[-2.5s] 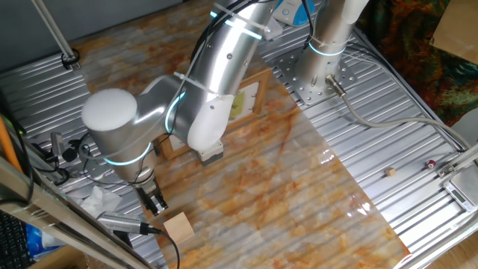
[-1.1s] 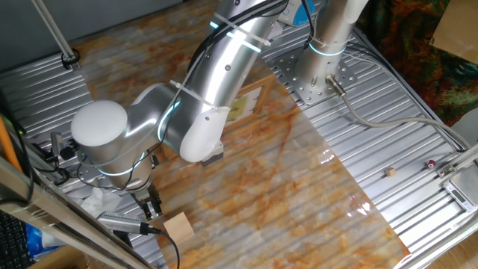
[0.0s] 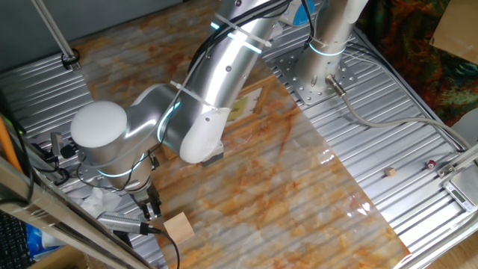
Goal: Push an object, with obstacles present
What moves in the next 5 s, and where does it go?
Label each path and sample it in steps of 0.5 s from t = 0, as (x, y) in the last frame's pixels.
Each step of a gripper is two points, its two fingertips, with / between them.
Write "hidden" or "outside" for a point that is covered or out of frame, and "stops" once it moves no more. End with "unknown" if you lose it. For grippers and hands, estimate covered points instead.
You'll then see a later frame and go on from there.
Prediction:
wooden cube: (178, 228) (178, 228) (178, 228) (178, 228) (178, 228) (178, 228) (183, 227) (188, 225) (195, 223) (202, 221) (208, 219)
gripper: (156, 211)/(156, 211) (156, 216)/(156, 216) (156, 219)/(156, 219) (157, 222)/(157, 222) (159, 225)/(159, 225) (161, 228)/(161, 228) (164, 231)/(164, 231) (171, 226)/(171, 226) (179, 222)/(179, 222) (186, 219)/(186, 219) (194, 216)/(194, 216)

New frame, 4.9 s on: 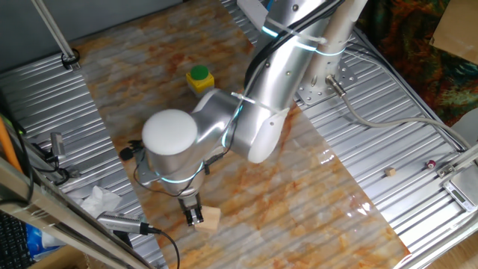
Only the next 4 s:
wooden cube: (207, 220) (214, 218) (220, 216) (225, 215) stops
gripper: (194, 216)/(194, 216) (200, 213)/(200, 213) (206, 209)/(206, 209) (212, 207)/(212, 207) (215, 204)/(215, 204) (216, 203)/(216, 203) (216, 203)/(216, 203) (214, 201)/(214, 201) (212, 199)/(212, 199)

